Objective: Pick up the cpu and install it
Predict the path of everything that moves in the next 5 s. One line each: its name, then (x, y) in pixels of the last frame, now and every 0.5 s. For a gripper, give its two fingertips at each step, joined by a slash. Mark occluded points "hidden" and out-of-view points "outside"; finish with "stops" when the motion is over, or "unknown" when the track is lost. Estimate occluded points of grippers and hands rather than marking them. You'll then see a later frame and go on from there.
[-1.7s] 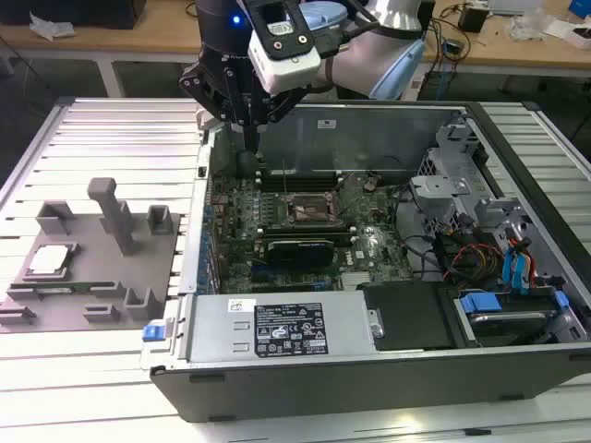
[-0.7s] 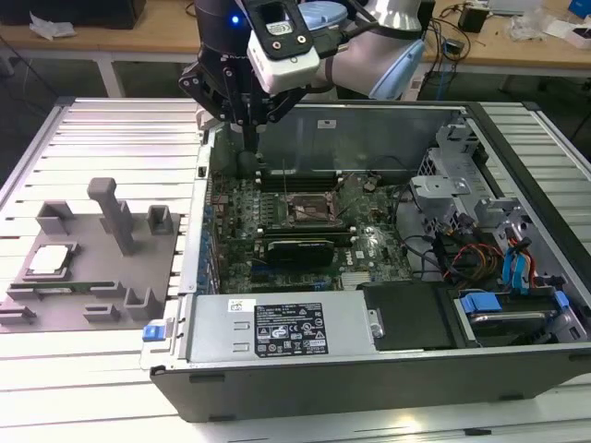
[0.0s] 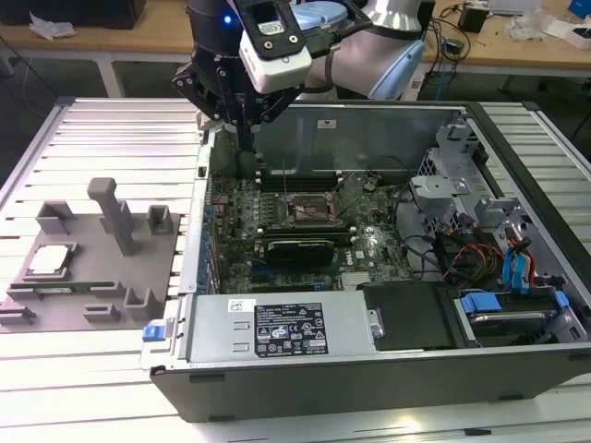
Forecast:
gripper: (247, 152)/(247, 152) (240, 152)/(239, 152) (235, 153)/(235, 153) (229, 153)/(229, 153) (223, 153)/(222, 153) (219, 153)/(218, 153) (215, 153)/(214, 153) (210, 153)/(209, 153) (206, 153)/(205, 153) (201, 153)/(201, 153) (197, 153)/(197, 153)

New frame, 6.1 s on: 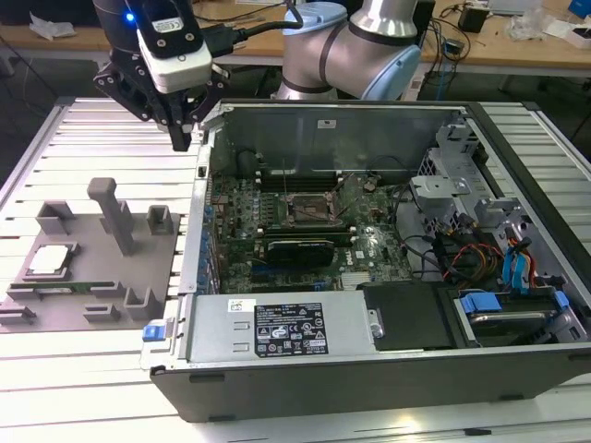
gripper: (186, 153)/(186, 153) (177, 153)/(176, 153) (167, 154)/(167, 154) (158, 157)/(158, 157) (144, 159)/(143, 159) (135, 161)/(134, 161) (130, 162)/(129, 162) (124, 165)/(123, 165) (118, 170)/(118, 170) (115, 172)/(115, 172) (113, 173)/(113, 173)

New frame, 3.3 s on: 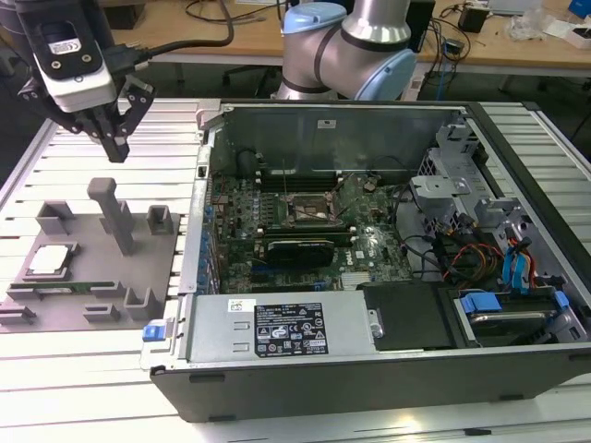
gripper: (126, 164)/(125, 164) (120, 169)/(119, 169) (117, 172)/(116, 172) (114, 173)/(113, 173) (113, 174)/(112, 174) (111, 174)/(111, 174) (110, 175)/(109, 175) (106, 176)/(105, 176) (95, 177)/(95, 177) (82, 181)/(81, 181) (73, 188)/(72, 188)

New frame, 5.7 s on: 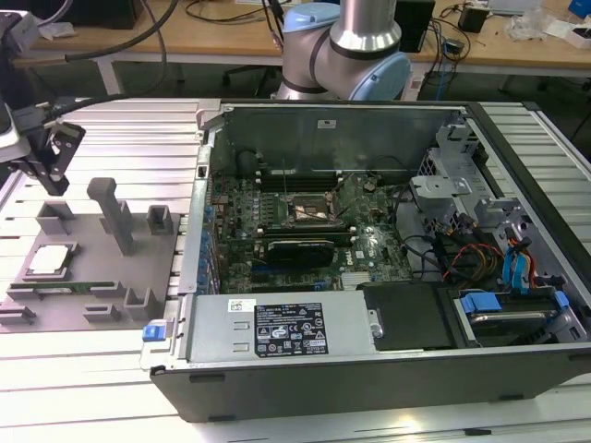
gripper: (66, 197)/(66, 197) (59, 201)/(59, 201) (58, 203)/(57, 203) (58, 203)/(57, 203) (58, 203)/(57, 203) (56, 203)/(55, 203) (51, 204)/(51, 204) (50, 207)/(49, 207) (51, 212)/(50, 212) (48, 218)/(47, 218) (47, 224)/(47, 224)

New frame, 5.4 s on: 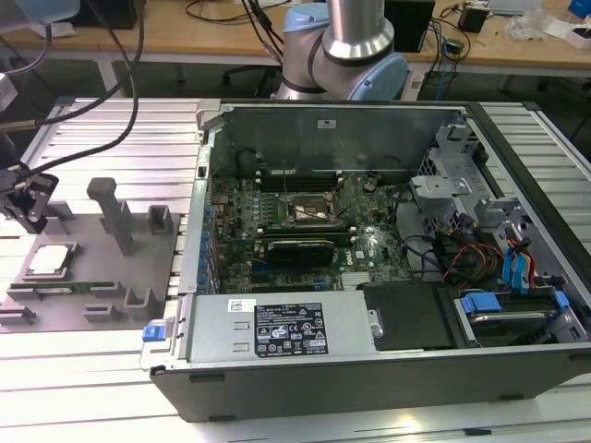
gripper: (47, 231)/(46, 231) (48, 240)/(48, 240) (50, 249)/(50, 249) (50, 253)/(50, 253) (52, 256)/(52, 256) (54, 259)/(53, 259) (54, 260)/(53, 260) (54, 260)/(53, 260) (60, 260)/(46, 260) (67, 259)/(37, 259) (71, 259)/(37, 259)

